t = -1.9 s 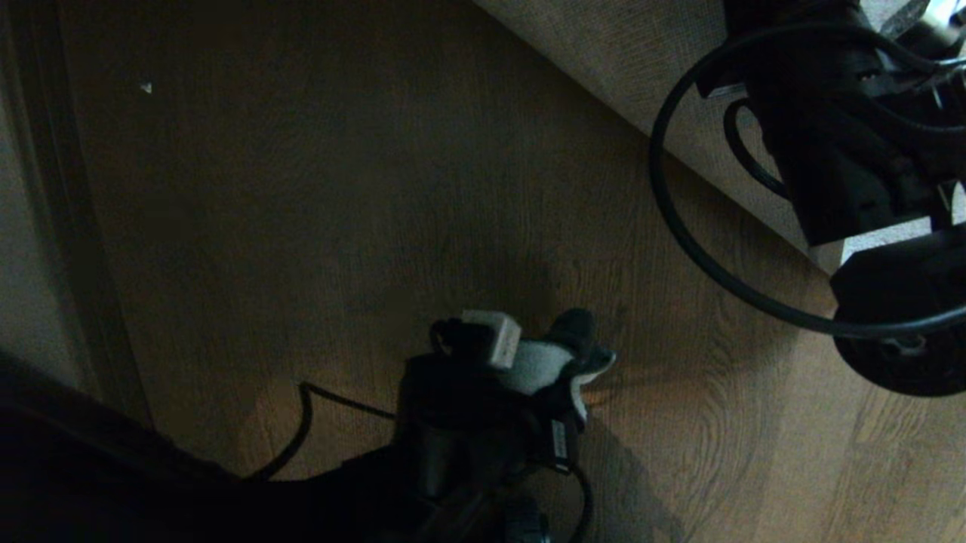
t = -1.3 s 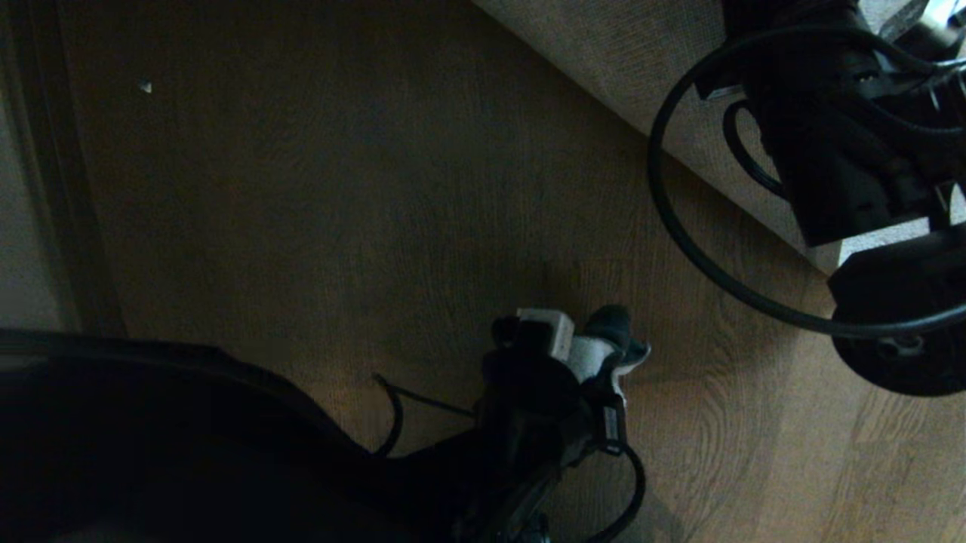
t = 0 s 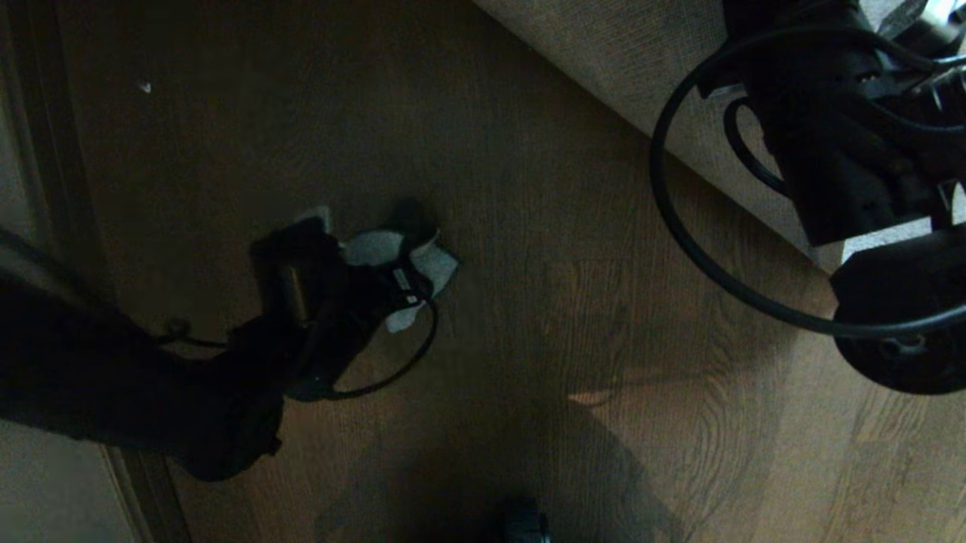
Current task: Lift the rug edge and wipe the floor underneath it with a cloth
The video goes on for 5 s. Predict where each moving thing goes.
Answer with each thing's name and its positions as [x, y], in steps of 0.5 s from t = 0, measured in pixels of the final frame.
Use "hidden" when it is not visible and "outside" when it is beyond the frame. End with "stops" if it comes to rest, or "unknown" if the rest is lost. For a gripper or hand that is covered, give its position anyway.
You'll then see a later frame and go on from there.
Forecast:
grey cleaning cloth: [405, 265] [376, 322] [456, 351] [565, 373] [581, 355] [540, 323] [473, 305] [402, 298] [343, 309] [304, 336] [263, 370]
robot's left gripper: [394, 267] [353, 330] [450, 403] [574, 412] [595, 383] [530, 338] [467, 311] [395, 301] [334, 317] [304, 343] [256, 384]

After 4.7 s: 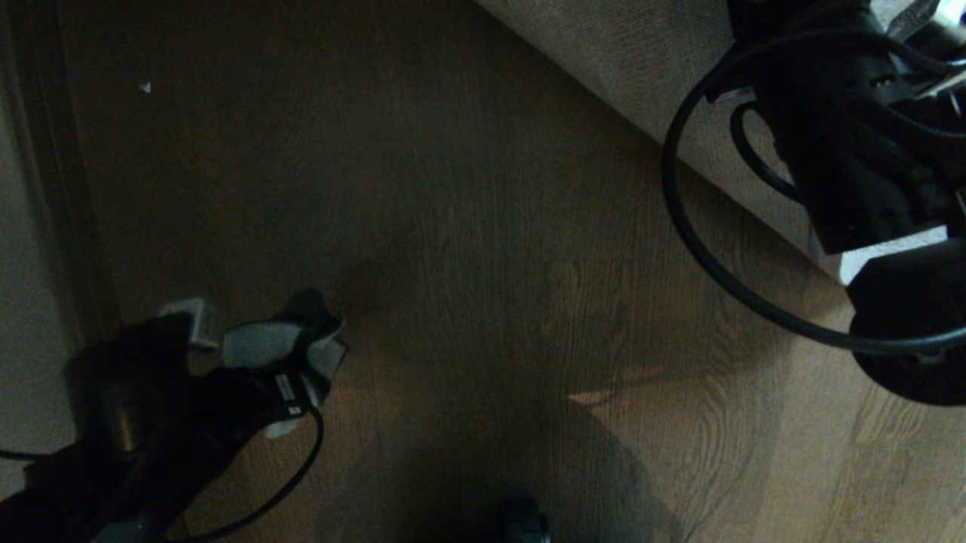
grey cleaning cloth: [288, 354] [242, 384] [192, 420] [162, 429] [146, 440] [143, 472] [140, 505] [150, 524] [173, 530] [185, 532] [181, 532]
robot's left gripper: [285, 364] [237, 393] [182, 431] [161, 439] [131, 446] [104, 477] [104, 539] outside outside stops

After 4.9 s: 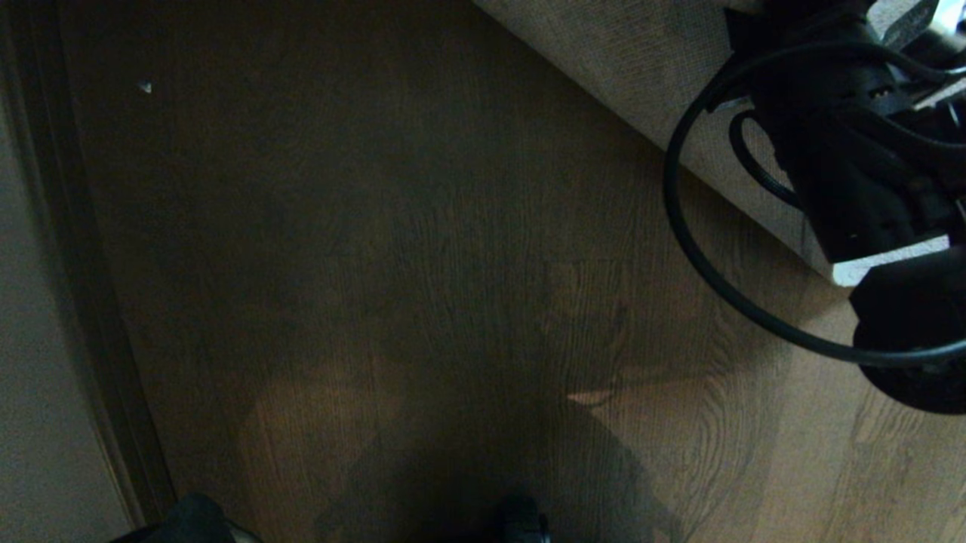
grey cleaning cloth: [184, 532] [159, 530] [119, 523] [88, 520] [75, 517] stops
light grey rug: [770, 97] [769, 98] [766, 98] [762, 100] [754, 103] [737, 105] [720, 107] [700, 116] [676, 131] [666, 143] [666, 143]
robot's right gripper: outside outside outside outside [706, 9] [677, 52] [675, 64] [632, 89] [591, 122] [549, 180] [526, 231]

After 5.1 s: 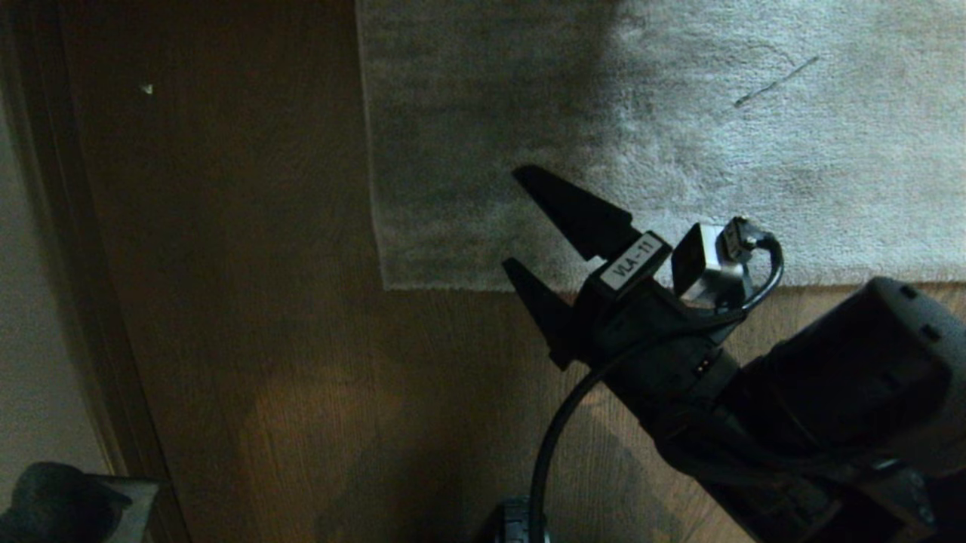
robot's right gripper: [525, 237] [532, 261] [544, 271] [575, 283] [597, 285] [608, 273] [603, 274] [596, 272] [594, 275] [596, 269] [603, 239]

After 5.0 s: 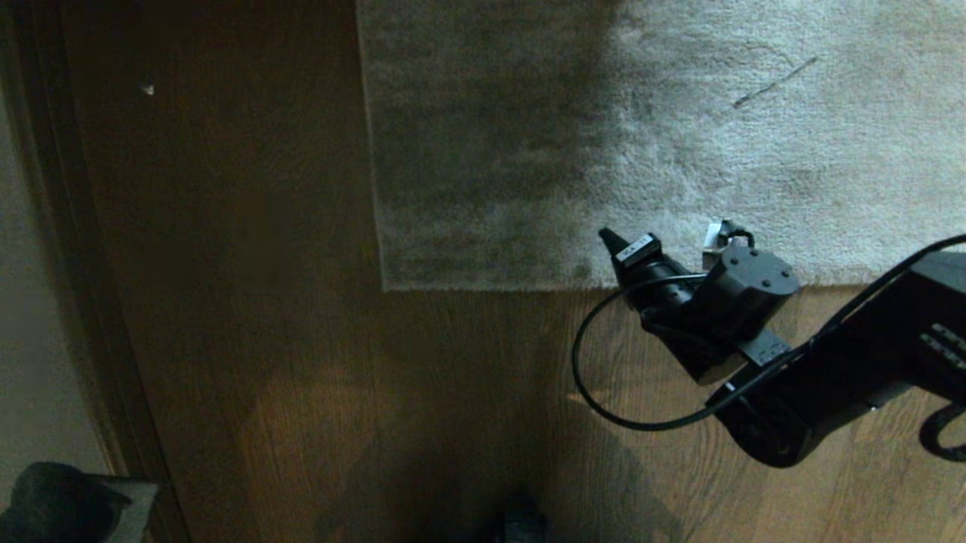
robot's right gripper: [603, 239] [608, 251] [609, 250] [644, 191] [707, 214] [788, 271] [875, 299] [964, 359] outside outside outside

